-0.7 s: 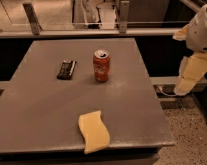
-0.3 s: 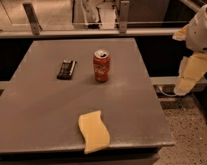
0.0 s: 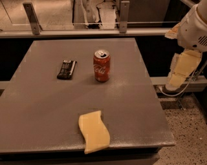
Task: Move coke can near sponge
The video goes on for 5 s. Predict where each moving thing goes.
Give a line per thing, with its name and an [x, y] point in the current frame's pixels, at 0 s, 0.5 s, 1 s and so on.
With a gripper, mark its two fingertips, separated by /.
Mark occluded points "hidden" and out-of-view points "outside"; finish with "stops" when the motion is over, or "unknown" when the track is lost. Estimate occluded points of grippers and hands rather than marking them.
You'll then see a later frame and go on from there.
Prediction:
red coke can: [102, 66] [102, 66] [102, 66] [102, 66] [102, 65] [103, 65] [107, 63] [111, 67] [109, 78] [106, 86] [104, 89]
robot gripper with yellow fingers: [169, 88]/[166, 35] [138, 74]/[140, 28] [115, 67]/[121, 29] [101, 66]/[108, 36] [96, 67]/[100, 46] [94, 67]/[96, 52] [98, 63]/[99, 51] [101, 68]/[101, 54] [100, 80]/[99, 64] [97, 88]/[95, 71] [94, 92]/[93, 74]

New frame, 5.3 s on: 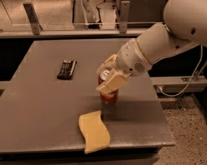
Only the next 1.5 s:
robot gripper with yellow fingers: [98, 90]/[98, 72] [102, 99]/[101, 69] [111, 102]/[109, 63] [124, 100]/[126, 59]

